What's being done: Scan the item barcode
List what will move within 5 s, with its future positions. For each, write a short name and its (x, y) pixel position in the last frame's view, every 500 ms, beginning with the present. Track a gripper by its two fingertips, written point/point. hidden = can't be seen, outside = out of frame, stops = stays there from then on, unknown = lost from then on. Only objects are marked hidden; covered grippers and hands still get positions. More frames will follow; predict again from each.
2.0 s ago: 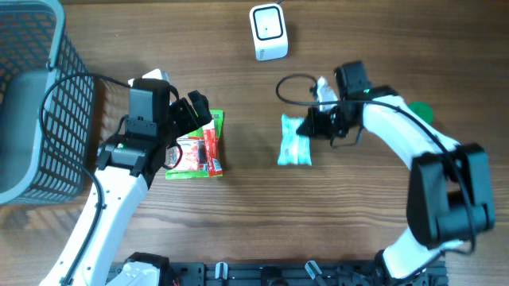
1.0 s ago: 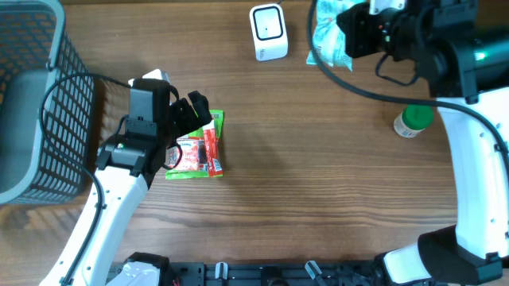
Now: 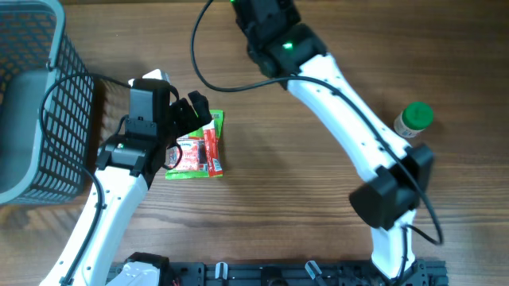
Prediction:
teal wipes packet: hidden (269, 7) (264, 6) (262, 7) (267, 8) (289, 25) (324, 87) (345, 141) (349, 158) (352, 159) (359, 157)
robot's right gripper: outside outside (248, 3)/(249, 2) (251, 2)/(252, 1) (251, 0)/outside (274, 8)/(275, 7) (321, 90)/(322, 89) (347, 129)/(349, 128) (351, 149)/(352, 148) (353, 148)/(354, 148) (341, 138)/(368, 134)

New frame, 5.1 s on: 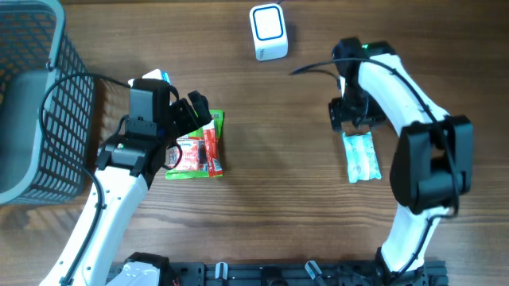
teal wipes packet: (361, 156) (361, 156) (371, 160) (386, 166) (390, 167) stops
robot's left gripper: (168, 116)/(204, 101) (168, 116)/(204, 101) (168, 116)/(204, 101) (168, 116)/(204, 101) (168, 116)/(204, 101) (168, 116)/(204, 101) (168, 116)/(204, 101) (168, 116)/(204, 101) (165, 113)/(200, 97) (124, 127)/(156, 103) (124, 127)/(156, 103)
robot's right gripper: (341, 129)/(369, 125) (344, 139)/(344, 139) (350, 156)/(351, 156) (375, 157)/(376, 157) (381, 157)/(381, 157) (334, 134)/(369, 134) (303, 135)/(329, 138) (249, 137)/(272, 135) (228, 145)/(253, 142) (207, 141)/(223, 136) (200, 130)/(214, 126)

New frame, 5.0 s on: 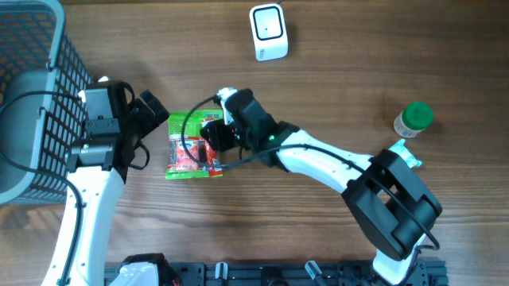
red stick sachet: (212, 148) (212, 148) (212, 148) (212, 148) (215, 147) (228, 146) (241, 144) (297, 150) (313, 153) stops
green and clear snack bag: (195, 145) (195, 145) (195, 145) (195, 145) (196, 144) (202, 142) (208, 141) stops
small red tissue pack: (187, 155) (187, 155) (187, 155) (187, 155) (188, 154) (192, 152) (196, 149) stops
robot's right gripper: (200, 130)/(214, 126) (200, 129)/(214, 124) (203, 133)/(216, 128) (206, 136)/(218, 132) (209, 137)/(216, 134) (213, 136)/(213, 136) (245, 130)/(246, 130) (297, 136)/(298, 136) (319, 143)/(337, 142) (321, 157)/(322, 157) (316, 158)/(316, 158)

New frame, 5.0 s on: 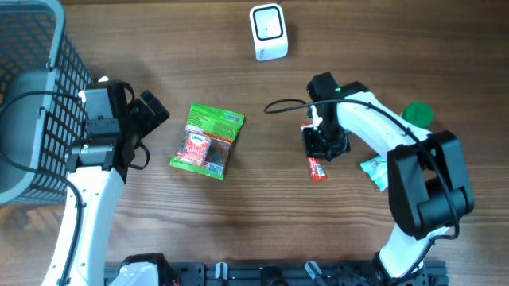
red stick sachet: (313, 153) (310, 154) (308, 156) (305, 157) (305, 160) (308, 161) (318, 167) (329, 175) (332, 179) (319, 171) (318, 164)
robot's right gripper: (316, 158)/(316, 158) (311, 159)/(315, 158) (315, 161)/(316, 161) (309, 171)/(309, 171) (302, 149)/(302, 149) (293, 150)/(295, 150) (321, 162)/(321, 162) (325, 169)/(326, 169) (327, 196)/(328, 196) (301, 171)/(303, 173) (305, 167)/(306, 167)

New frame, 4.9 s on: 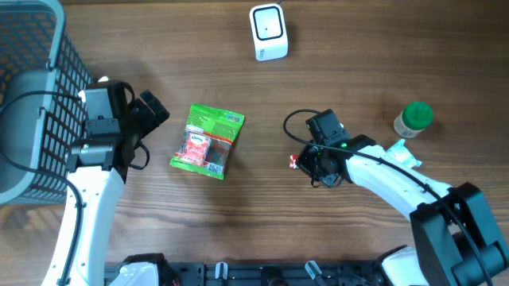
red stick sachet: (318, 164) (319, 160) (320, 156) (321, 159) (319, 157) (315, 153) (318, 149) (319, 142) (335, 114) (348, 61) hidden
robot's right gripper: (305, 168)/(305, 168) (300, 162)/(307, 164) (301, 145)/(308, 146) (318, 151)/(331, 147) (337, 163)/(351, 157) (330, 165)/(338, 161) (330, 163)/(331, 163) (329, 156)/(329, 156) (338, 133)/(338, 133) (351, 81)/(351, 81) (317, 45)/(317, 45)

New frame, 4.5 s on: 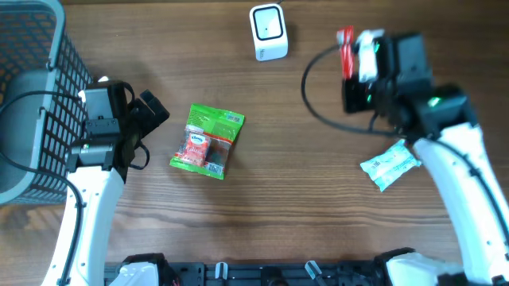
red stick sachet: (348, 61) hidden hidden hidden hidden hidden (288, 32) (288, 37) (285, 38) hidden hidden
robot's right gripper: (351, 81)/(351, 81) (317, 45)/(317, 45) (299, 28)/(299, 27) (295, 36)/(295, 36) (282, 44)/(282, 44) (289, 37)/(289, 36) (294, 43)/(295, 43) (295, 49)/(295, 49) (289, 52)/(289, 52) (284, 43)/(284, 43) (353, 79)/(353, 79)

